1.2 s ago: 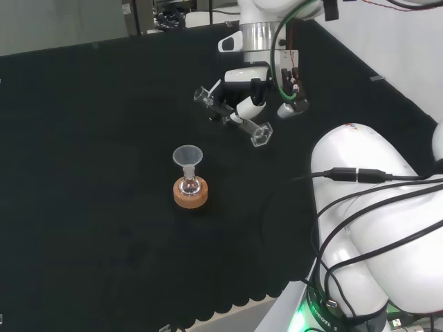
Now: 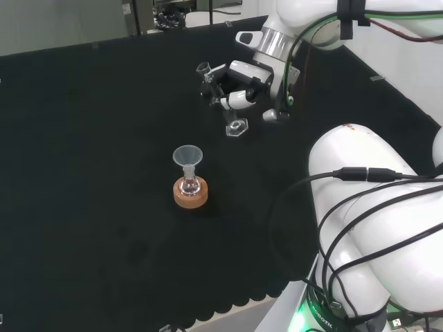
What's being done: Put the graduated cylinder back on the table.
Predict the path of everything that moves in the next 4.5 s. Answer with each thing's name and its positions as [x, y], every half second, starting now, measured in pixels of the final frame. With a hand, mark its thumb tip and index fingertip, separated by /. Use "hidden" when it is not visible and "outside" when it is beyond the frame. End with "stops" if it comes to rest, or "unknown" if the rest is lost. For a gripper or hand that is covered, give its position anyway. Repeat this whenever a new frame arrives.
white and black robot hand: [213, 102]/[205, 86] [211, 100]/[204, 84] [214, 102]/[210, 86] [213, 102]/[209, 87] [211, 102]/[207, 89] [210, 105]/[205, 91] [211, 105]/[205, 91] [212, 104]/[207, 87] [213, 98]/[209, 77] [214, 92]/[213, 64]

